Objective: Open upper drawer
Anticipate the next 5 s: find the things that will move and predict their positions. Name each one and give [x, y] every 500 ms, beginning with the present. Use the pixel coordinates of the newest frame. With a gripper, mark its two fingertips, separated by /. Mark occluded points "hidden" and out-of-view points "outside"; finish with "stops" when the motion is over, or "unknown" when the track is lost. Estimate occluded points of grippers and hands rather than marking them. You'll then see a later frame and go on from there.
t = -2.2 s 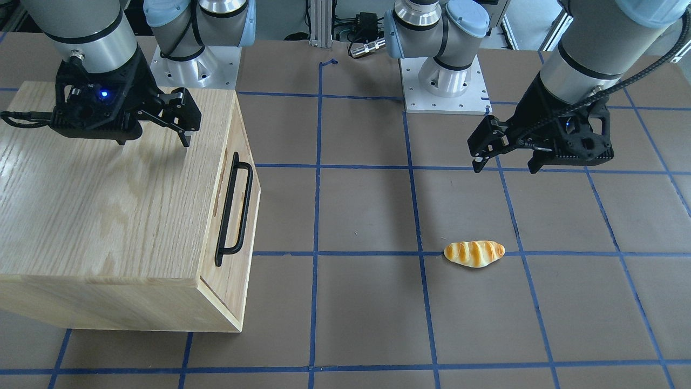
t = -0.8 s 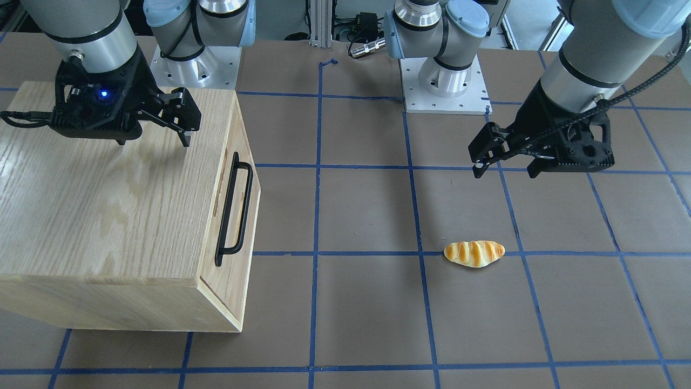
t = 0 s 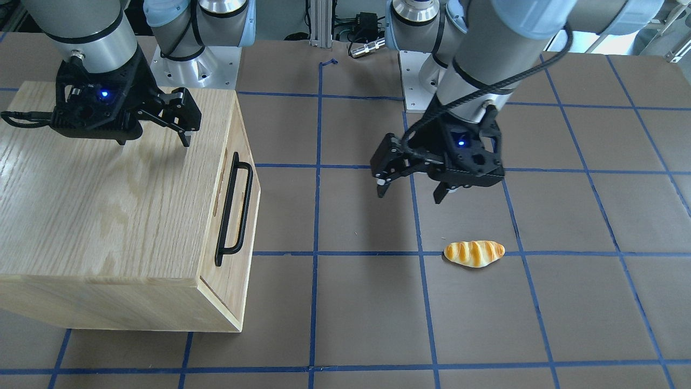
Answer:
upper wooden drawer with black handle: [149, 203] [149, 203] [149, 203] [149, 203] [149, 203] [149, 203] [149, 203] [152, 203] [158, 203] [168, 203] [177, 203]
robot's left gripper: [437, 196]/[385, 193] [353, 204]/[301, 195] [315, 212]/[265, 200] [301, 214]/[252, 201] [297, 217]/[249, 204] [295, 220]/[247, 208] [294, 221]/[247, 208] [300, 224]/[253, 212] [308, 224]/[259, 212] [313, 226]/[264, 214] [319, 227]/[270, 216]

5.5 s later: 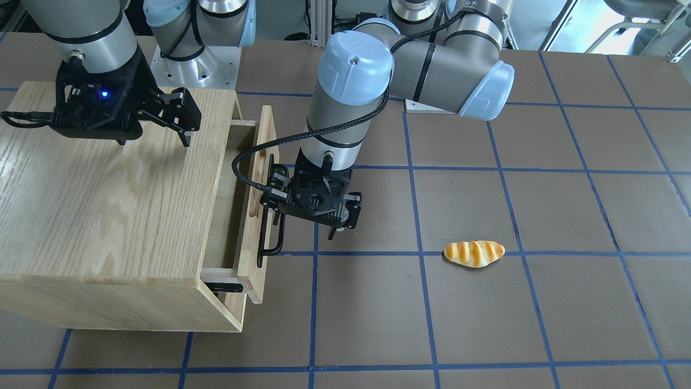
upper wooden drawer with black handle: [186, 203] [198, 203] [207, 203] [215, 203] [223, 203] [233, 203] [242, 203] [250, 203] [258, 203] [262, 203] [266, 203]
robot's left gripper: [331, 230]/[283, 219] [343, 233]/[295, 222] [352, 231]/[303, 221] [361, 230]/[313, 220] [371, 231]/[322, 220] [381, 233]/[332, 221] [388, 235]/[339, 223] [397, 238]/[348, 226] [403, 238]/[354, 226] [406, 237]/[356, 225] [413, 233]/[363, 221]

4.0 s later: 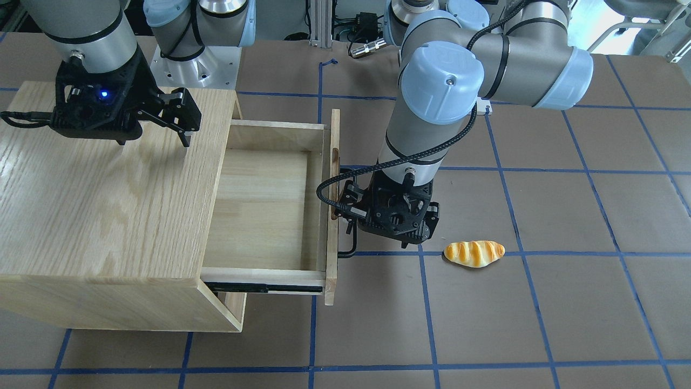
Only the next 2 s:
robot's left gripper: [403, 238]/[354, 226] [405, 237]/[356, 225] [412, 233]/[363, 222] [425, 215]/[374, 205] [468, 180]/[414, 174]

